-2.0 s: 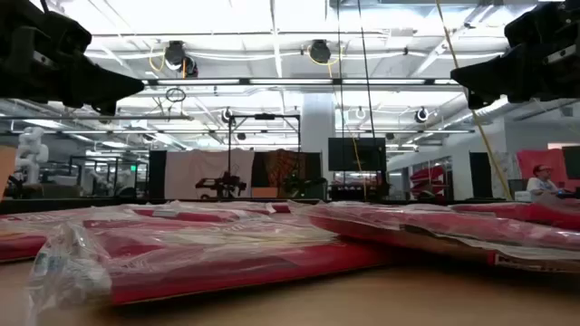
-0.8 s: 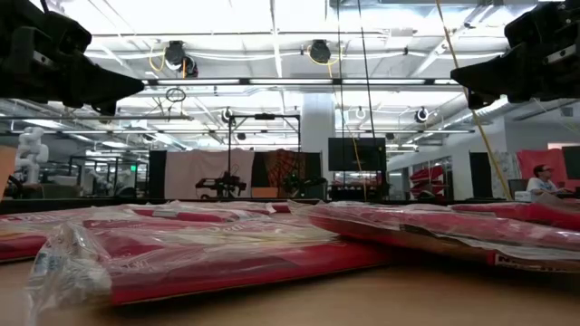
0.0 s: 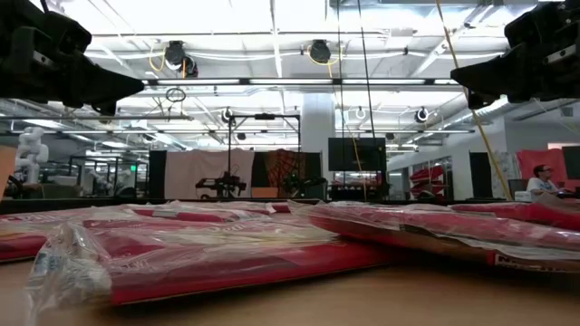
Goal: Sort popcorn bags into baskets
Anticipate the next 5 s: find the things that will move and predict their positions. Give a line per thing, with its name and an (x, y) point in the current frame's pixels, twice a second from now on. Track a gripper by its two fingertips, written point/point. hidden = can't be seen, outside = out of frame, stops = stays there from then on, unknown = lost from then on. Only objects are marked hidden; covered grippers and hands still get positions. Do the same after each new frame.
red popcorn bag: (227, 207) (227, 207) (227, 207) (227, 207) (227, 207) (227, 207) (227, 207) (227, 207) (232, 203) (257, 178) (260, 179)
robot's left gripper: (143, 87)/(141, 86) (143, 87)/(141, 86) (143, 85)/(141, 83) (146, 73)/(144, 71) (159, 60)/(159, 58) (170, 142)/(169, 141) (165, 189)/(164, 200) (175, 202)/(175, 215) (186, 207)/(185, 208) (226, 141)/(226, 141) (236, 129)/(236, 129)
robot's right gripper: (456, 85)/(456, 85) (456, 85)/(456, 85) (456, 85)/(456, 85) (456, 85)/(456, 85) (456, 85)/(456, 85) (456, 78)/(456, 78) (447, 89)/(447, 89) (447, 102)/(447, 102) (444, 121)/(444, 121) (436, 95)/(434, 100) (368, 101)/(370, 110)

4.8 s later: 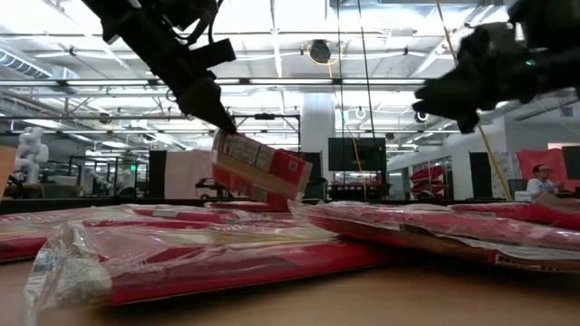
red popcorn bag: (261, 168) (258, 194) (256, 209) (256, 209) (256, 209) (253, 163) (246, 119) (235, 69) (228, 46) (199, 34) (119, 12)
robot's left gripper: (236, 129)/(236, 129) (237, 129)/(237, 129) (227, 149)/(228, 149) (220, 211)/(221, 212) (226, 212)/(227, 213) (223, 126)/(224, 126) (219, 106)/(223, 94) (223, 72)/(215, 41) (218, 50)/(217, 47) (182, 33)/(181, 32) outside
robot's right gripper: (410, 94)/(408, 106) (301, 134)/(310, 134) (296, 186)/(300, 178) (309, 209)/(312, 198) (300, 214)/(301, 210) (295, 154)/(295, 154) (298, 91)/(298, 91) (290, 31)/(290, 31) (287, 30)/(287, 30) (284, 35)/(292, 30) (270, 54)/(280, 63)

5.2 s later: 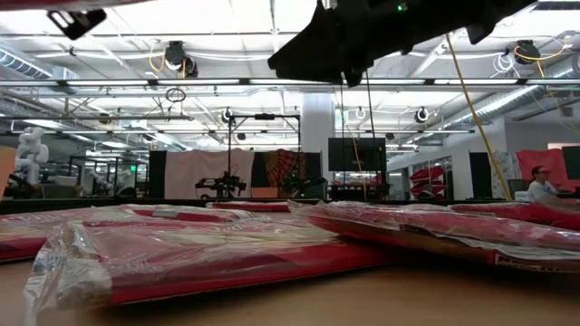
red popcorn bag: (77, 2) (20, 14) hidden hidden hidden hidden hidden hidden hidden hidden hidden
robot's left gripper: outside outside outside outside outside outside outside outside (125, 143)/(118, 140) (105, 196)/(96, 199) (116, 226)/(101, 234)
robot's right gripper: (270, 60)/(277, 70) (294, 83)/(295, 92) (317, 114)/(316, 120) (313, 106)/(313, 114) (313, 104)/(312, 112) (313, 105)/(312, 113) (313, 104)/(312, 112) (297, 104)/(299, 110) (274, 138)/(279, 139) (283, 148)/(286, 147) (296, 163)/(298, 159)

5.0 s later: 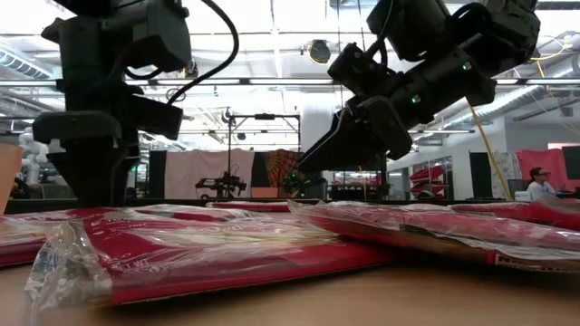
red popcorn bag: (177, 215) (204, 182) (231, 147) (241, 132) (249, 125) (254, 133) (258, 145) (253, 114) (232, 90) (188, 76) (144, 62)
robot's left gripper: (116, 226)/(101, 234) (149, 220)/(149, 220) (181, 156)/(181, 155) (174, 140)/(173, 139) (184, 128)/(181, 124) (208, 130)/(205, 127) (218, 86)/(209, 71) (221, 24)/outside (241, 21)/outside (253, 74)/(243, 62) (189, 65)/(186, 63)
robot's right gripper: (296, 163)/(298, 159) (289, 142)/(291, 141) (293, 131)/(298, 119) (295, 135)/(294, 104) (281, 105)/(280, 98) (285, 115)/(285, 114) (283, 115)/(284, 116) (287, 73)/(288, 75) (285, 66)/(286, 68) (287, 73)/(287, 74) (288, 54)/(292, 66)

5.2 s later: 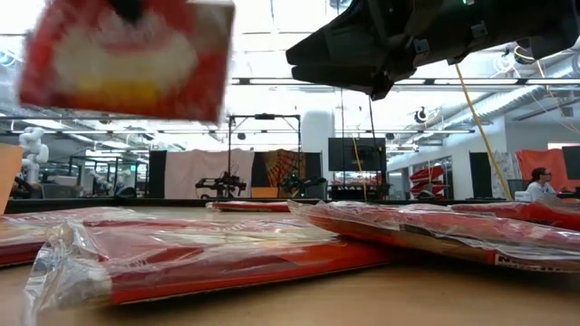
red popcorn bag: (127, 56) (20, 4) hidden hidden hidden hidden hidden hidden hidden hidden hidden
robot's left gripper: (135, 21)/(132, 18) outside outside outside outside outside outside (119, 27)/(113, 18) (197, 34)/(200, 29) (212, 60)/(216, 52) (224, 38)/(229, 26)
robot's right gripper: (287, 52)/(293, 68) (287, 51)/(293, 68) (287, 51)/(293, 68) (287, 51)/(293, 68) (287, 51)/(293, 69) (287, 51)/(293, 69) (296, 62)/(305, 76) (380, 99)/(385, 111) (427, 142)/(441, 150) (423, 188)/(448, 197) (420, 199)/(439, 216)

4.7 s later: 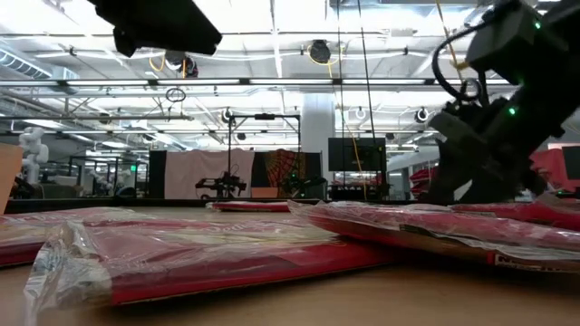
red popcorn bag: (399, 210) (399, 210) (382, 197) (361, 170) (340, 143) (312, 125) (294, 82) (285, 9) (290, 6) (289, 7) (287, 32)
robot's left gripper: (218, 49)/(223, 39) (227, 38)/(232, 26) (238, 51)/(245, 43) (262, 90)/(273, 78) (310, 108)/(320, 89) (309, 95)/(310, 92) (255, 35)/(255, 33) outside outside outside outside
robot's right gripper: (425, 199)/(450, 211) (427, 208)/(440, 219) (401, 181)/(401, 182) (383, 144)/(383, 144) (363, 106)/(363, 106) (362, 102)/(362, 104) (362, 93)/(361, 105) (352, 79)/(349, 92) (333, 12)/(330, 30) (333, 0)/(331, 10) (330, 37)/(330, 37)

